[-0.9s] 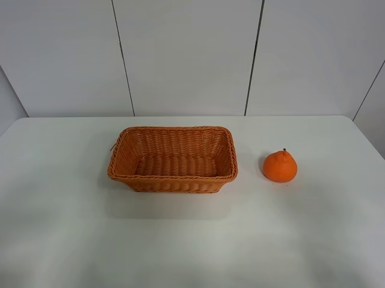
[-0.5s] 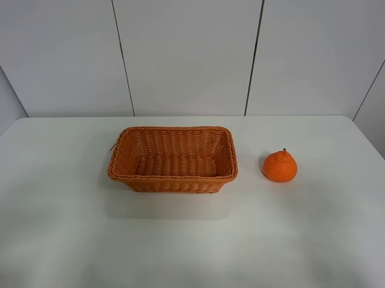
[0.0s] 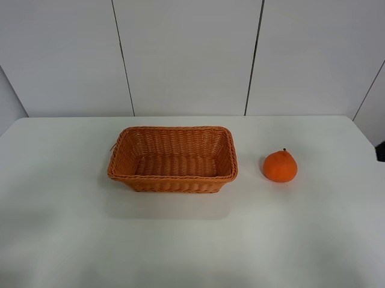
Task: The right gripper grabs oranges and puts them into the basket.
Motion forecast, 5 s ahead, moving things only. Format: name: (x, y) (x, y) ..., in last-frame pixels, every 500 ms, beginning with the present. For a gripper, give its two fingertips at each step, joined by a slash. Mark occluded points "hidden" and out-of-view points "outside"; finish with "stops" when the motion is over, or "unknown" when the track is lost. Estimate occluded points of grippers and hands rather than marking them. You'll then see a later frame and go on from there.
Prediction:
orange with stem: (280, 166) (280, 166) (280, 166) (280, 166) (280, 166) (281, 164) (279, 142) (253, 105) (208, 131) (182, 160) (180, 160)
black right gripper: outside (295, 140)/(334, 133) (266, 145)/(302, 137) (264, 160)/(299, 152) (265, 169)/(296, 161) (273, 168)/(294, 158) (275, 143)/(291, 132) (248, 106)/(266, 94) (203, 133)/(218, 122) (168, 164)/(193, 149) (167, 124)/(199, 108)

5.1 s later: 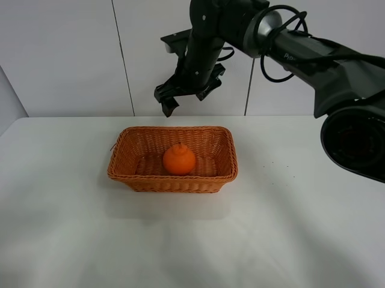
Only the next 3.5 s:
black right gripper: (167, 116)/(200, 100) (239, 96)/(271, 88) (269, 97)/(304, 93) (282, 99)/(318, 96) outside outside outside outside

